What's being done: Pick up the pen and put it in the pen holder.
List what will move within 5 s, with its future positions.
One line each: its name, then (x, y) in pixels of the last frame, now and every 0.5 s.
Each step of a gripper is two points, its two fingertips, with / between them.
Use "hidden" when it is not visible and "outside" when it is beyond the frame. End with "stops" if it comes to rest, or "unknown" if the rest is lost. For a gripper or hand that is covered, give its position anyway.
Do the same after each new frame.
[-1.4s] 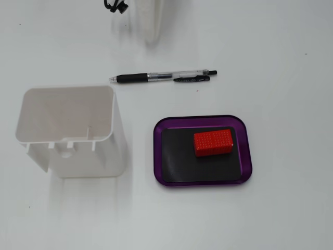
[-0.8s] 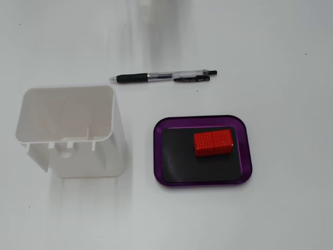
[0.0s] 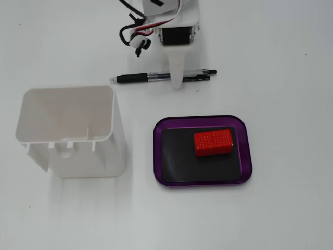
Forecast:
black and clear pen: (163, 77) (163, 77) (163, 70) (164, 63) (137, 44) (98, 92) (85, 134) (80, 137) stops
white robot gripper: (177, 88)/(176, 69) (170, 91)/(169, 73) (170, 81)/(169, 68) (170, 69)/(170, 61) (130, 49)/(143, 43) (87, 96)/(106, 91) (76, 137)/(94, 133) (47, 98)/(78, 93) outside outside outside

